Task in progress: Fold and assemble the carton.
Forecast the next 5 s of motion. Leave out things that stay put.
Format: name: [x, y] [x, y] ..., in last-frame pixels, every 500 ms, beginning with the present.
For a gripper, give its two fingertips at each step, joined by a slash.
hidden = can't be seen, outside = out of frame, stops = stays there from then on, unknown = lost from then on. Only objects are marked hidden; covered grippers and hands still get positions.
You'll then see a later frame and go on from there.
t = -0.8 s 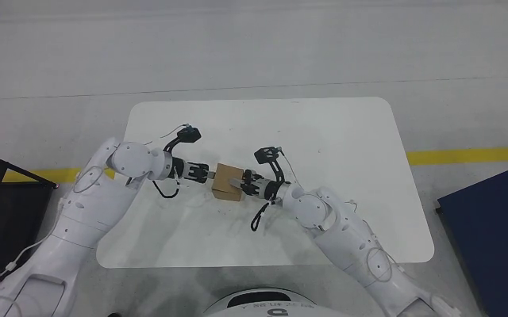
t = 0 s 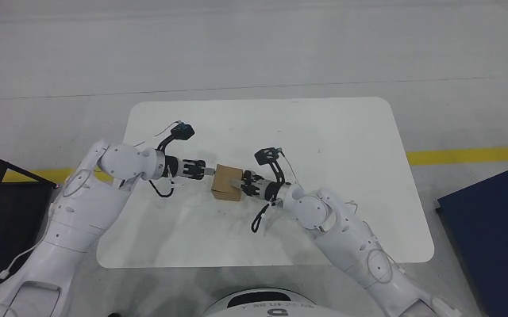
brown cardboard carton: [227, 183] [227, 183] [228, 183] [227, 183] [227, 182] [228, 181] [231, 178] [233, 174] [239, 165] [237, 161] [230, 162]
robot's left gripper: [205, 170]/[218, 173] [205, 173]/[219, 177] [199, 167]/[221, 171] [194, 159]/[210, 154] [193, 162]/[197, 148] [199, 165]/[204, 150] [203, 166]/[210, 151] [220, 156]/[229, 143] [214, 153]/[222, 139] [217, 155]/[225, 141] [217, 155]/[226, 141]
robot's right gripper: [229, 181]/[244, 177] [230, 180]/[244, 176] [231, 175]/[249, 170] [230, 164]/[247, 153] [217, 181]/[218, 180] [219, 181]/[220, 181] [220, 180]/[221, 180] [225, 188]/[226, 188] [254, 168]/[254, 168] [250, 157]/[250, 157] [241, 158]/[242, 158]

